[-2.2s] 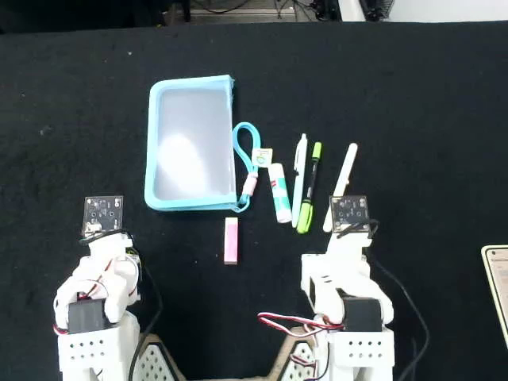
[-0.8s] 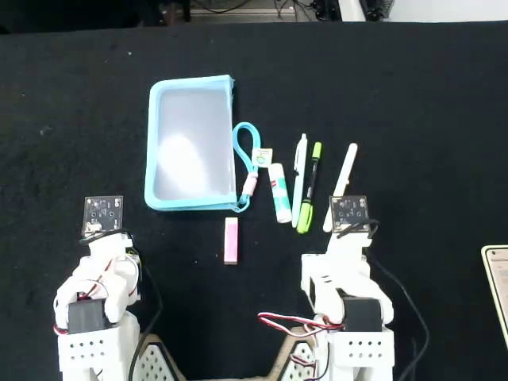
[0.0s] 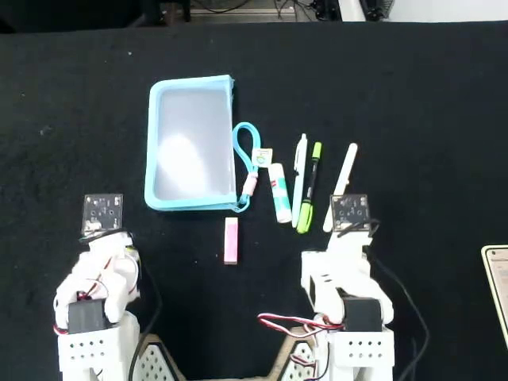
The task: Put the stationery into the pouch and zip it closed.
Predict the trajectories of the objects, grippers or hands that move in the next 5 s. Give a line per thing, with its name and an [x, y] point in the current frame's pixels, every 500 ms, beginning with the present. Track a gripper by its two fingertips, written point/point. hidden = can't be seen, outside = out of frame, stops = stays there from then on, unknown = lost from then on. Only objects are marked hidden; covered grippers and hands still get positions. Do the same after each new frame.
translucent blue zipper pouch: [192, 144] [192, 144] [192, 144] [192, 144] [192, 144] [192, 144] [191, 141] [189, 138] [187, 135] [184, 131] [182, 130]
left gripper: [105, 233]/[113, 233] [99, 191]/[106, 192] [97, 179]/[104, 180] [95, 174]/[103, 174] stops
right gripper: [333, 238]/[341, 238] [321, 207]/[328, 206] [292, 199]/[299, 196] [261, 195]/[267, 191] [229, 190]/[235, 186] [219, 212]/[232, 202] [221, 214]/[235, 203] [225, 211]/[240, 199] [229, 208]/[245, 195] [230, 204]/[245, 191] [233, 202]/[246, 190]

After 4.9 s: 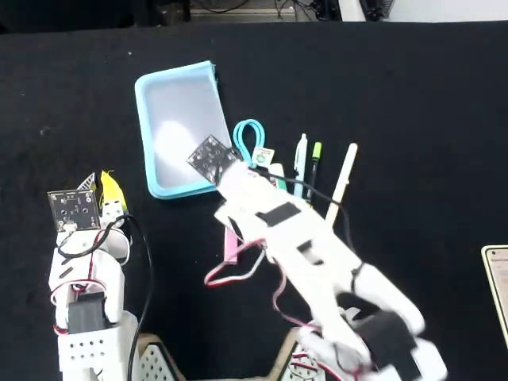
translucent blue zipper pouch: [183, 130] [180, 129] [173, 124] [173, 124] [173, 124] [173, 124] [176, 131] [183, 149] [185, 152] [191, 152] [201, 152]
right gripper: [233, 203]/[247, 190] [230, 199]/[244, 187] [221, 194]/[233, 182] [236, 193]/[244, 177] [241, 194]/[243, 174] [238, 187]/[240, 171] [236, 189]/[239, 181] [235, 213]/[240, 207] [225, 226]/[232, 219] [239, 223]/[247, 217] [271, 213]/[279, 208]

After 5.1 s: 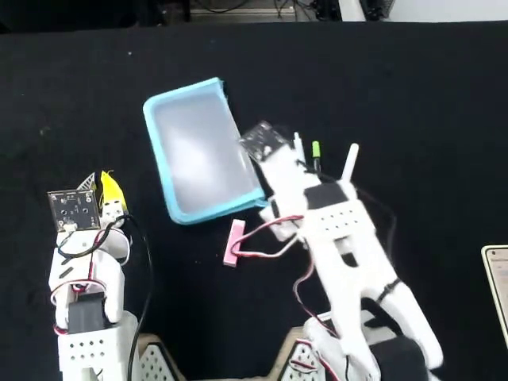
translucent blue zipper pouch: [203, 152] [213, 161] stops
right gripper: [278, 211]/[286, 206] [280, 232]/[291, 225] [272, 235]/[287, 225] [265, 237]/[281, 225] [262, 240]/[277, 228] [260, 244]/[274, 231] [258, 248]/[271, 235] [265, 238]/[279, 226] [278, 232]/[293, 222] [270, 235]/[286, 225] [271, 227]/[280, 221]

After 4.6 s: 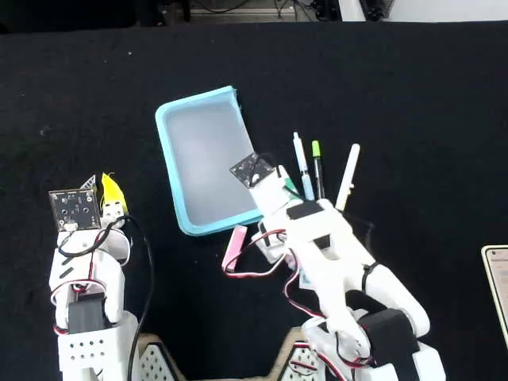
translucent blue zipper pouch: [213, 161] [213, 161] [196, 159] [186, 158] [188, 159] [192, 154] [187, 155] [183, 151] [184, 165] [186, 160] [186, 150]
left gripper: [95, 175]/[104, 173] [95, 175]/[104, 173] [95, 175]/[104, 173] [105, 172]/[114, 171] [132, 169]/[141, 170] [165, 179]/[172, 181] [164, 179]/[171, 181] [171, 185]/[179, 187] [141, 179]/[149, 180] [149, 181]/[157, 183] [163, 186]/[171, 189]
right gripper: [268, 237]/[283, 225] [271, 225]/[279, 220] [241, 222]/[248, 217] [221, 219]/[227, 214] [215, 213]/[221, 208] [211, 198]/[217, 192] [182, 211]/[188, 204] [182, 211]/[188, 205] [176, 229]/[182, 222] [178, 220]/[184, 213] [181, 210]/[188, 203]

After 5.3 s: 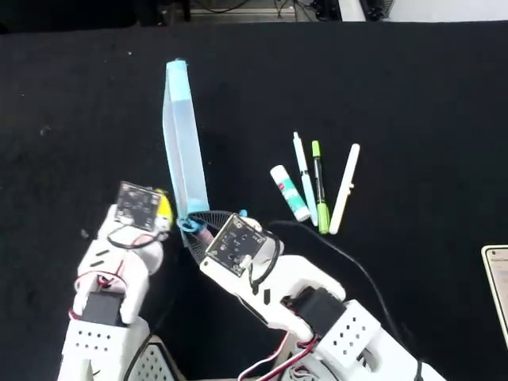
translucent blue zipper pouch: [185, 151] [156, 159] [152, 162] [144, 170] [135, 179] [135, 179] [136, 178] [133, 174] [131, 171] [151, 171] [173, 185]
left gripper: [154, 188]/[162, 190] [118, 180]/[125, 181] [129, 190]/[138, 192] [136, 203]/[152, 209] [140, 215]/[166, 228] [151, 220]/[177, 235] [159, 221]/[183, 238] [157, 215]/[172, 228] [156, 211]/[164, 217] [146, 194]/[154, 198] [129, 176]/[139, 178]
right gripper: [179, 221]/[187, 214] [168, 245]/[175, 238] [177, 247]/[183, 240] [182, 248]/[188, 241] [182, 248]/[188, 241] [182, 248]/[188, 241] [182, 248]/[188, 241] [183, 246]/[189, 239] [190, 234]/[197, 226] [209, 221]/[217, 211] [220, 207]/[227, 197]

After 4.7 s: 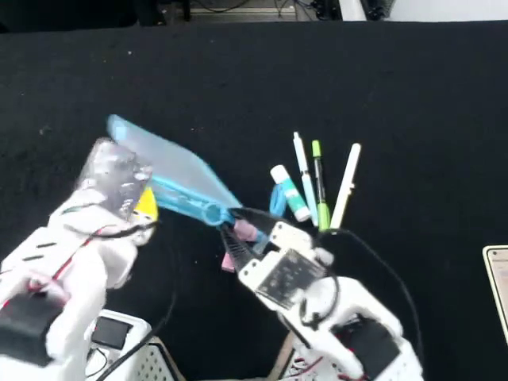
translucent blue zipper pouch: [169, 173] [176, 193] [176, 200] [176, 200] [176, 197] [179, 182] [182, 169] [177, 170] [174, 171] stops
left gripper: [141, 184]/[150, 187] [121, 171]/[131, 172] [129, 180]/[139, 183] [127, 188]/[136, 192] [117, 195]/[126, 199] [120, 188]/[129, 191] [124, 180]/[132, 182] [121, 181]/[129, 183] [119, 181]/[127, 183] [117, 181]/[125, 183] [115, 181]/[123, 183]
right gripper: [220, 220]/[228, 210] [220, 198]/[227, 189] [222, 201]/[229, 192] [228, 199]/[236, 190] [237, 193]/[245, 185] [243, 185]/[250, 177] [246, 177]/[253, 170] [247, 181]/[256, 172] [252, 186]/[265, 175] [263, 187]/[278, 177] [273, 188]/[291, 178]

